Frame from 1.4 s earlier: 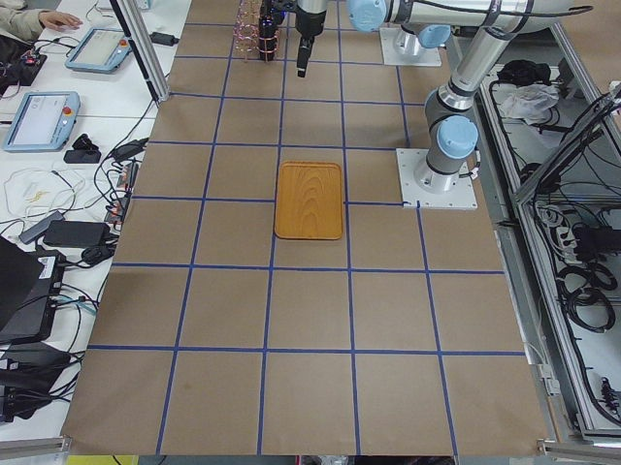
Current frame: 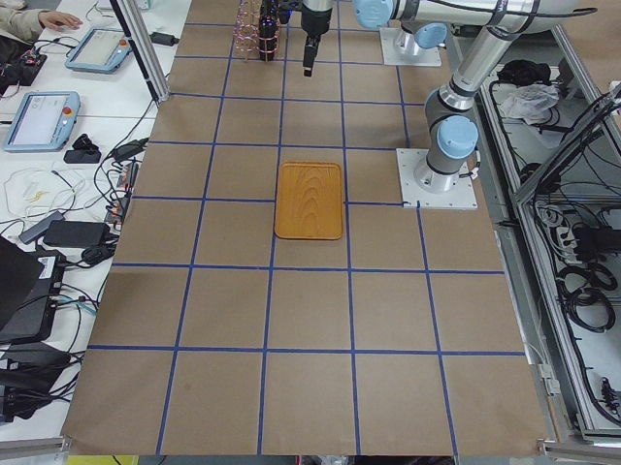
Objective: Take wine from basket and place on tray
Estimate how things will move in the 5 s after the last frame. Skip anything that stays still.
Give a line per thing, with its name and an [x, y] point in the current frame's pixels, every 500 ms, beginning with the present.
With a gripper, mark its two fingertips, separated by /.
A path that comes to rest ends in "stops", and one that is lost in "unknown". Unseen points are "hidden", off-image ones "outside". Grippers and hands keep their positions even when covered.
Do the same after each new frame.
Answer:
right gripper: [308, 77]/[309, 71] [308, 77]/[309, 71] [308, 77]/[309, 72] [308, 78]/[309, 72] [308, 78]/[309, 72] [308, 78]/[309, 72] [308, 78]/[309, 72] [307, 79]/[308, 74] [305, 83]/[306, 77] [303, 86]/[304, 80] [302, 92]/[303, 86]

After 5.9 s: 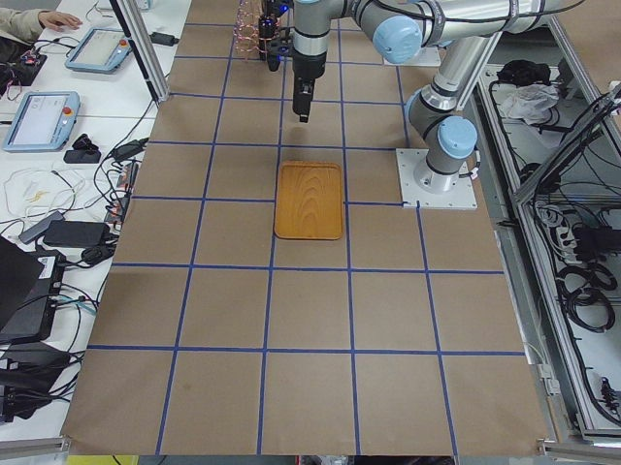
dark wine bottle: [301, 91] [300, 109] [301, 116] stops
right gripper: [304, 122]/[304, 115] [304, 126]/[304, 120] [304, 129]/[304, 122] [303, 121]/[304, 114] [303, 101]/[303, 95] [302, 82]/[303, 76] [300, 81]/[302, 75] [296, 87]/[301, 82] [293, 92]/[300, 89] [295, 96]/[303, 92] [296, 97]/[304, 93]
left gripper: [298, 68]/[306, 68] [297, 85]/[305, 85] [298, 91]/[305, 91] [298, 93]/[306, 93] outside outside outside outside outside outside outside

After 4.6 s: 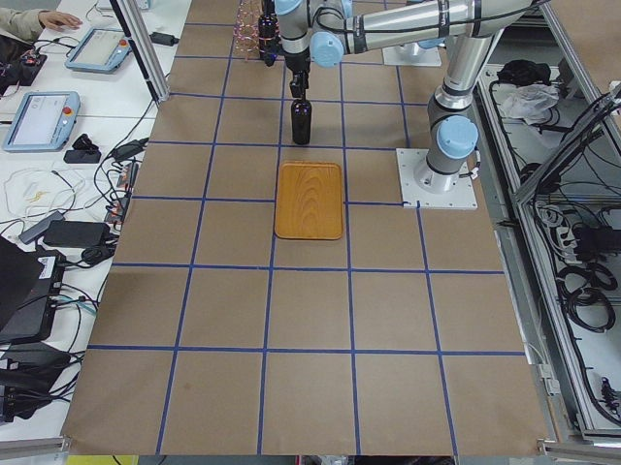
dark wine bottle: [302, 118] [302, 118] [302, 118] [301, 117] [300, 117] [297, 125] [293, 133] [297, 149] [304, 167] [308, 179] [310, 182]
right gripper: [296, 97]/[304, 93] [297, 97]/[304, 93] [297, 96]/[304, 93] [297, 95]/[304, 92] [297, 95]/[303, 92] [292, 101]/[299, 98] [288, 107]/[296, 104] [292, 126]/[300, 123] [297, 147]/[305, 143] [299, 158]/[308, 155] [298, 151]/[305, 148]

